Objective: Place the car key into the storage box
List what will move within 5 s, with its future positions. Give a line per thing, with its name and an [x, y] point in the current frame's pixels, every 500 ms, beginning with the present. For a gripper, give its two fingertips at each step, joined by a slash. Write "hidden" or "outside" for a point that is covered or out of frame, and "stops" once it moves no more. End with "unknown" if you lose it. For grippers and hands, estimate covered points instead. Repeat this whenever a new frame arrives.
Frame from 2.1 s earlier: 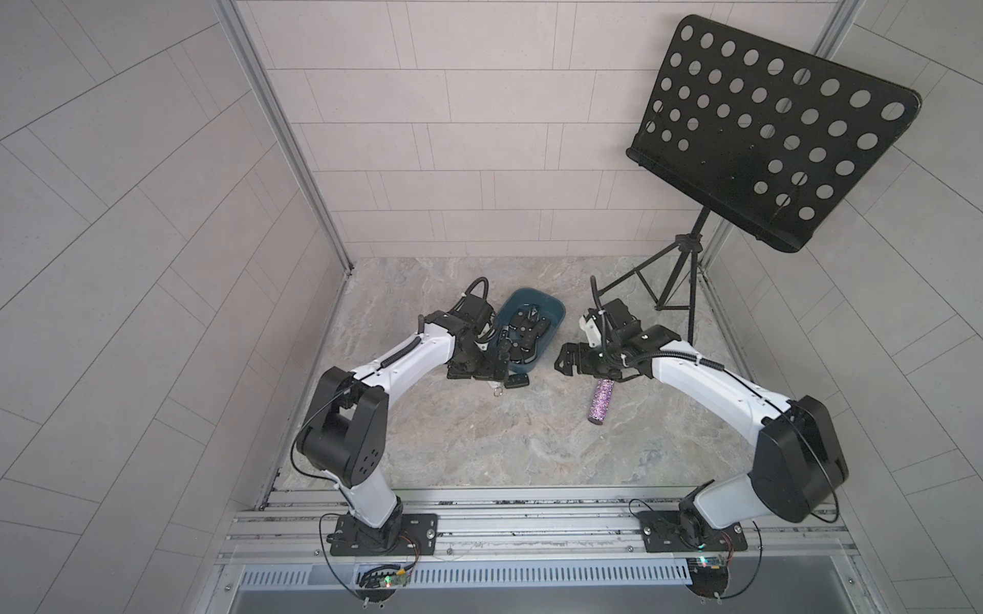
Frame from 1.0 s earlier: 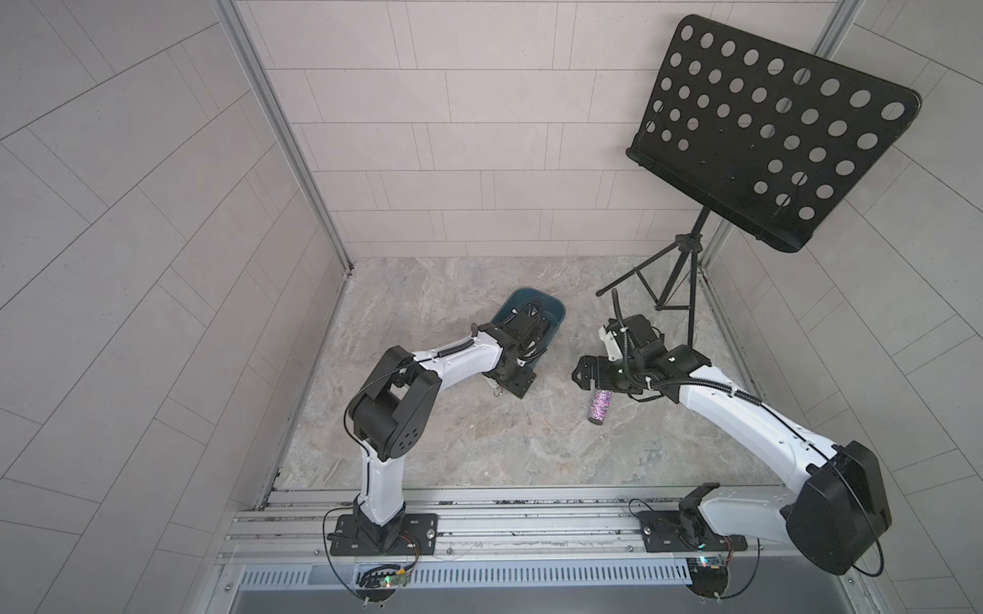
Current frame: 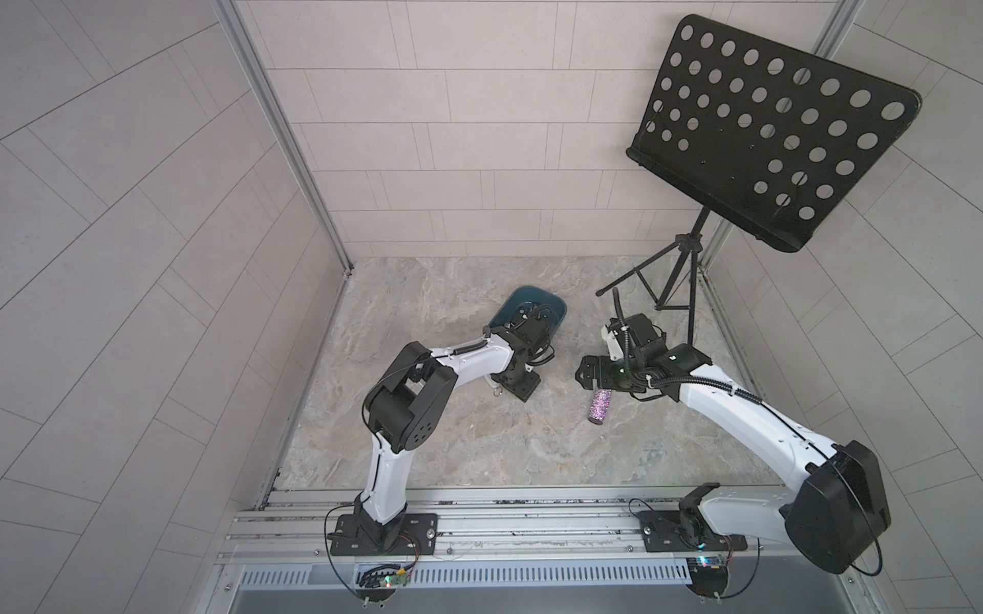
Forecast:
left gripper: [515, 385]/[524, 376] [515, 385]/[522, 377] [515, 384]/[522, 376] [519, 369]/[526, 363] [518, 339]/[527, 335] [516, 330]/[525, 327] [513, 325]/[527, 322] [505, 322]/[518, 319] [486, 336]/[500, 331] [473, 372]/[488, 365] [478, 381]/[493, 371]
right gripper: [576, 376]/[588, 387] [576, 376]/[588, 387] [576, 376]/[588, 387] [577, 371]/[588, 382] [579, 368]/[590, 379] [584, 361]/[594, 371] [588, 359]/[599, 370] [585, 360]/[596, 371] [576, 366]/[588, 377] stops

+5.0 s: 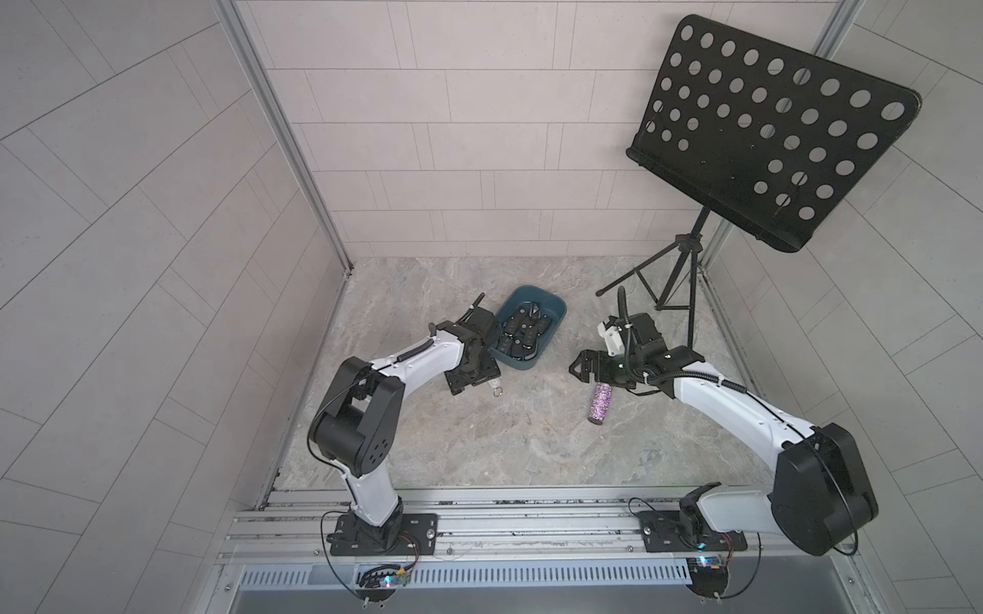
white and silver car key: [493, 382] [493, 382] [493, 382] [490, 384] [486, 378] [482, 361] [503, 327] [515, 331] [518, 344] [518, 347] [524, 352]
left gripper: [478, 381]/[493, 371] [481, 382]/[496, 374] [484, 382]/[498, 376] [484, 381]/[495, 376] [480, 375]/[491, 370] [476, 358]/[487, 354] [497, 324]/[508, 320] [510, 328]/[521, 325] [513, 341]/[524, 338] [510, 342]/[527, 340] [508, 336]/[524, 332]
right gripper: [570, 370]/[584, 381] [571, 371]/[585, 382] [573, 371]/[586, 382] [573, 371]/[587, 382] [573, 370]/[587, 381] [576, 367]/[588, 379] [578, 367]/[588, 379] [579, 368]/[590, 379] [579, 368]/[590, 380] [584, 366]/[595, 376] [613, 348]/[628, 355]

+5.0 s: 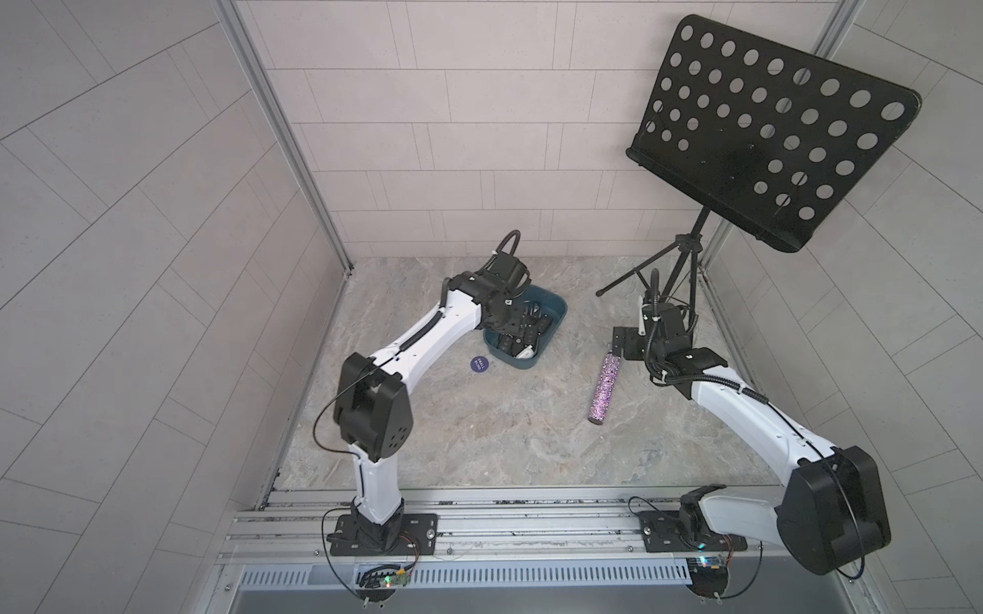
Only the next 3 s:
left gripper: [508, 336]/[524, 332] [412, 344]/[428, 336] [389, 364]/[409, 361] [387, 361]/[412, 361] stops
right gripper: [613, 348]/[628, 355] [651, 358]/[673, 358] stops

